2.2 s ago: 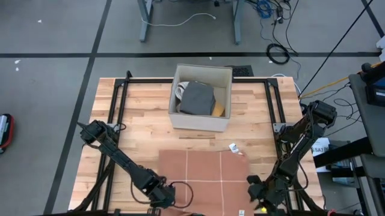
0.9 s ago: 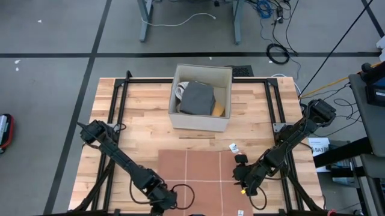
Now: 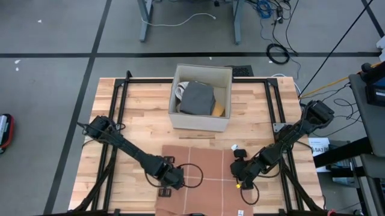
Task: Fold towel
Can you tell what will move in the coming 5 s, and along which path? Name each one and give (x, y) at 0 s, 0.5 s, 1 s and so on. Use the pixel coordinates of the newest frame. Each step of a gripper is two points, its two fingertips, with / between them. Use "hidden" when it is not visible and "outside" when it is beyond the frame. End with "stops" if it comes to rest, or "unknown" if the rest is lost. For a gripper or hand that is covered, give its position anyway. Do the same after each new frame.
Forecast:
pinkish-brown towel with white stripes: (205, 182) (205, 179) (206, 172) (207, 165) stops
robot's left gripper: (173, 178)/(172, 180) (165, 178)/(165, 181) (167, 163)/(167, 166) (163, 150)/(164, 152) (167, 182)/(166, 185) (168, 186)/(168, 188) (168, 185)/(167, 190) (166, 183)/(165, 190) (166, 183)/(165, 190) (166, 180)/(165, 188) (166, 180)/(165, 185)
robot's right gripper: (233, 177)/(232, 171) (234, 169)/(233, 164) (233, 155)/(233, 150) (234, 148)/(234, 143) (241, 178)/(239, 172) (246, 189)/(244, 183) stops

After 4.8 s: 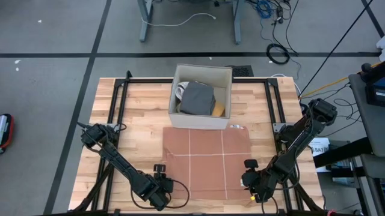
robot's right gripper: (245, 189)/(244, 183) (245, 189)/(244, 183) (247, 190)/(246, 184) (247, 190)/(246, 184) (247, 190)/(246, 184) (233, 198)/(231, 191) (214, 200)/(211, 194) (199, 207)/(195, 201) (193, 200)/(190, 194) (192, 196)/(192, 196) (195, 197)/(195, 197)

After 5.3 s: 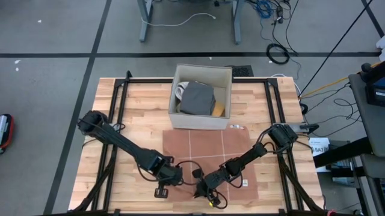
robot's right gripper: (196, 197)/(196, 197) (196, 198)/(195, 197) (209, 198)/(205, 191) (240, 190)/(239, 184) (244, 191)/(243, 185) stops

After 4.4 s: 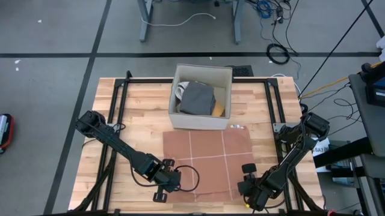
robot's left gripper: (172, 186)/(172, 186) (172, 186)/(172, 186) (173, 186)/(173, 186) (173, 186)/(173, 186) (173, 185)/(173, 185) (169, 188)/(169, 188) (166, 197)/(166, 197) (167, 204)/(167, 204) (171, 204)/(170, 206) (170, 204)/(170, 206) (169, 200)/(168, 205)
robot's right gripper: (245, 188)/(244, 184) (244, 189)/(243, 185) (244, 187)/(244, 185) (244, 186)/(244, 186) (248, 178)/(248, 178) (247, 176)/(247, 176) (251, 185)/(251, 185) (250, 189)/(250, 189) (250, 197)/(249, 193) (250, 197)/(248, 191) (245, 194)/(244, 188)

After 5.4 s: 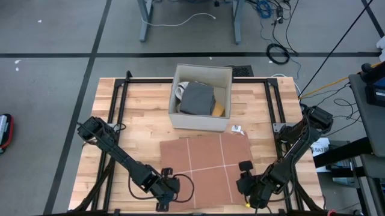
pinkish-brown towel with white stripes: (208, 171) (209, 171) (211, 170) (211, 169) (210, 168) (210, 168) (210, 168) (209, 163) (207, 154) (205, 144) (205, 159)
robot's left gripper: (174, 191)/(173, 198) (183, 175)/(184, 182) (186, 168)/(187, 175) (184, 169)/(184, 176) (178, 167)/(179, 174) (178, 169)/(179, 175) (179, 169)/(179, 173) (178, 169)/(178, 170) (176, 151)/(176, 151) (174, 145)/(174, 145) (174, 172)/(174, 172)
robot's right gripper: (239, 188)/(238, 183) (226, 177)/(225, 172) (219, 168)/(220, 163) (226, 170)/(225, 165) (234, 165)/(233, 160) (234, 167)/(233, 162) (234, 164)/(233, 162) (235, 162)/(235, 162) (233, 147)/(233, 147) (236, 146)/(236, 146) (234, 174)/(234, 174)

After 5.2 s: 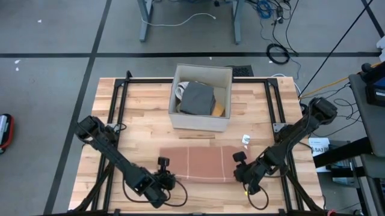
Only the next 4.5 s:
pinkish-brown towel with white stripes: (205, 164) (203, 167) (202, 169) (202, 169) (203, 169) (203, 168) (199, 170) (194, 172) stops
robot's left gripper: (174, 175)/(174, 175) (174, 180)/(174, 181) (171, 183)/(171, 187) (183, 179)/(183, 184) (203, 169)/(203, 172) (214, 163)/(214, 167) (215, 165)/(215, 169) (215, 165)/(215, 169) (214, 164)/(215, 168) (214, 162)/(214, 165)
robot's right gripper: (236, 179)/(235, 176) (241, 187)/(238, 179) (245, 185)/(243, 178) (246, 184)/(244, 177) (247, 180)/(246, 173) (247, 176)/(246, 169) (245, 172)/(245, 172) (228, 167)/(228, 167) (212, 183)/(212, 182) (215, 186)/(212, 179)

